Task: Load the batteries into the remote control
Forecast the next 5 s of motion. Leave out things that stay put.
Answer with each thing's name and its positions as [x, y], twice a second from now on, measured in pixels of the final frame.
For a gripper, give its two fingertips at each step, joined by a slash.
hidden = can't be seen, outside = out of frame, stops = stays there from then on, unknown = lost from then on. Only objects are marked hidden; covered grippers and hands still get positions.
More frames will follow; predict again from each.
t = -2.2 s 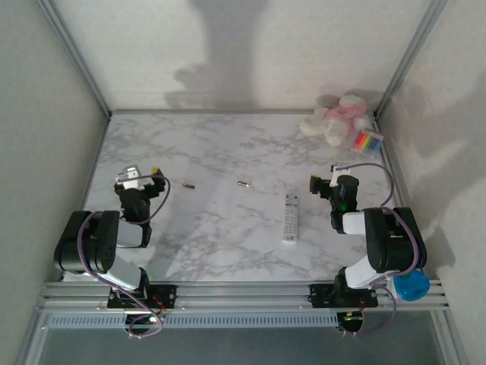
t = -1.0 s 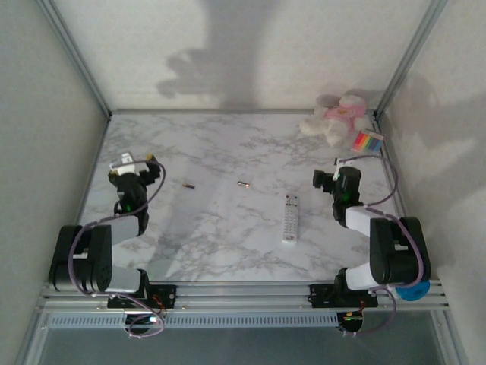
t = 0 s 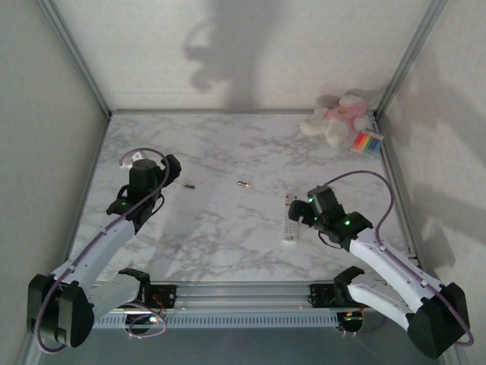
white remote control: [291, 218] [291, 218] [291, 218] [290, 218] [282, 192] [269, 167] [256, 146] [253, 140] [251, 140] [231, 168] [223, 195]
white battery cover: hidden hidden hidden hidden hidden hidden hidden hidden hidden [227, 187] [226, 204]
robot's left gripper: [148, 176]/[170, 160] [153, 178]/[175, 163] [150, 181]/[172, 166] [148, 183]/[170, 168] [160, 177]/[180, 162] [201, 161]/[215, 146] [238, 138]/[242, 126] [254, 138]/[256, 129] [258, 135]/[259, 129] [225, 160]/[234, 154] [216, 198]/[227, 195]
robot's right gripper: [296, 209]/[322, 217] [281, 229]/[307, 232] [280, 227]/[300, 229] [282, 225]/[296, 228] [275, 207]/[286, 209] [263, 163]/[269, 168] [254, 155]/[256, 159] [250, 148]/[252, 153] [250, 146]/[252, 155] [258, 159]/[272, 170] [268, 168]/[287, 177]

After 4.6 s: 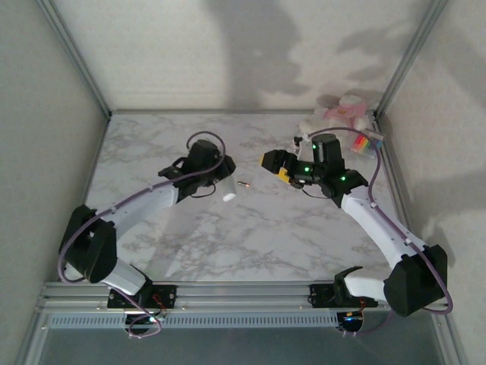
white remote control: [224, 177] [223, 202] stops
white battery cover: [227, 187] [226, 210] [226, 210] [226, 210] [229, 207] [233, 203] [237, 199] stops
robot's left gripper: [221, 171]/[231, 165] [216, 198]/[227, 195] [214, 198]/[229, 194] [204, 182]/[226, 172] [156, 170]/[176, 150] [158, 175]/[179, 158] [163, 178]/[184, 164] [167, 177]/[188, 164] stops
robot's right gripper: [261, 163]/[276, 174] [269, 168]/[288, 178] [268, 175]/[288, 184] [246, 202]/[270, 204] [213, 217]/[239, 210] [233, 217]/[258, 211] [237, 201]/[261, 200] [228, 197]/[250, 197] stops

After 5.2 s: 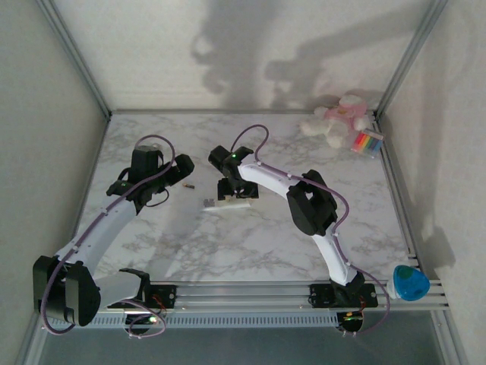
robot's left gripper: [167, 177]/[188, 164] [167, 177]/[188, 164] [182, 188]/[194, 181] [204, 201]/[209, 198] [205, 200]/[210, 197] [204, 199]/[211, 196] [193, 192]/[207, 185] [179, 190]/[198, 179] [177, 190]/[196, 180] [173, 191]/[195, 178] [172, 192]/[194, 179]
robot's right gripper: [227, 199]/[250, 198] [229, 200]/[250, 200] [230, 200]/[249, 200] [230, 200]/[250, 200] [230, 198]/[250, 200] [230, 190]/[253, 194] [220, 188]/[243, 188] [219, 198]/[243, 198] [217, 199]/[236, 196] [221, 199]/[235, 194] [224, 199]/[233, 196]

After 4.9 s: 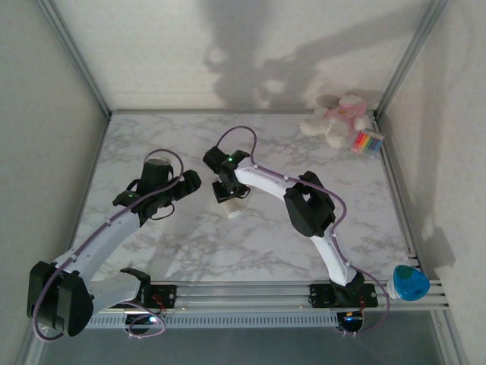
white battery cover: [232, 205] [232, 205] [235, 203] [256, 207] [269, 210] stops
robot's left gripper: [172, 192]/[194, 179] [172, 193]/[194, 181] [172, 193]/[194, 181] [173, 195]/[195, 182] [174, 197]/[196, 185] [175, 197]/[193, 183] [181, 189]/[189, 181] [186, 183]/[191, 178] [183, 184]/[188, 178] [181, 184]/[186, 178] [180, 187]/[184, 182]
robot's right gripper: [223, 199]/[234, 195] [224, 199]/[232, 196] [228, 197]/[235, 195] [260, 202]/[267, 201] [263, 205]/[273, 204] [255, 192]/[273, 191] [251, 187]/[278, 184] [255, 185]/[282, 183] stops

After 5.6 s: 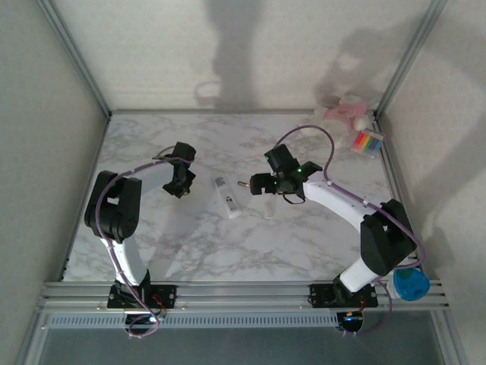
robot's left gripper: [181, 189]/[183, 187] [192, 183]/[194, 181] [220, 190]/[223, 189] [226, 195]/[228, 194] [225, 197]/[228, 196] [225, 198]/[228, 197] [225, 199]/[228, 198] [225, 199]/[230, 197] [224, 200]/[232, 197] [197, 183]/[219, 170] [175, 189]/[196, 175]
robot's right gripper: [256, 187]/[282, 186] [256, 191]/[282, 191] [261, 198]/[286, 199] [265, 204]/[290, 205] [265, 204]/[290, 205] [265, 204]/[290, 206] [265, 204]/[290, 206] [265, 204]/[290, 206] [265, 205]/[290, 207] [257, 199]/[281, 206] [233, 200]/[254, 216]

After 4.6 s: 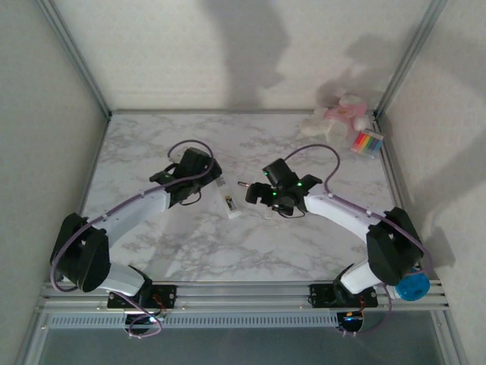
robot's left gripper: [190, 182]/[213, 168] [174, 190]/[196, 176] [176, 193]/[197, 181] stops
robot's right gripper: [251, 199]/[276, 207] [229, 200]/[250, 217] [225, 196]/[241, 215] [226, 192]/[240, 211] [226, 196]/[240, 214] stops

